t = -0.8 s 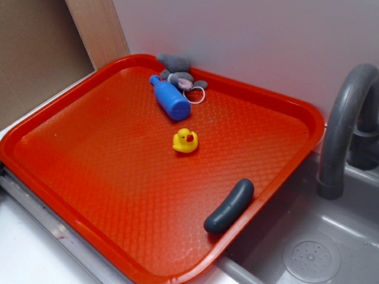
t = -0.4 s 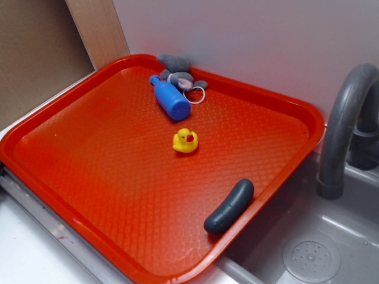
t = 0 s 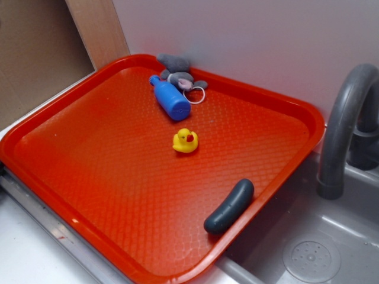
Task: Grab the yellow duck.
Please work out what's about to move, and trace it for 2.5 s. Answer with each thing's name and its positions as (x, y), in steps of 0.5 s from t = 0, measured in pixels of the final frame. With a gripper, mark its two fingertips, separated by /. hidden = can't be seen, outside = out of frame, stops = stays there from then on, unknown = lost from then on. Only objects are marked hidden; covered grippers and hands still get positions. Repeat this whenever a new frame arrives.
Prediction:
robot's right gripper: outside (33, 41)/(64, 43) (103, 67)/(146, 71) (144, 101)/(188, 111) (167, 132)/(208, 147) (172, 145)/(212, 161)

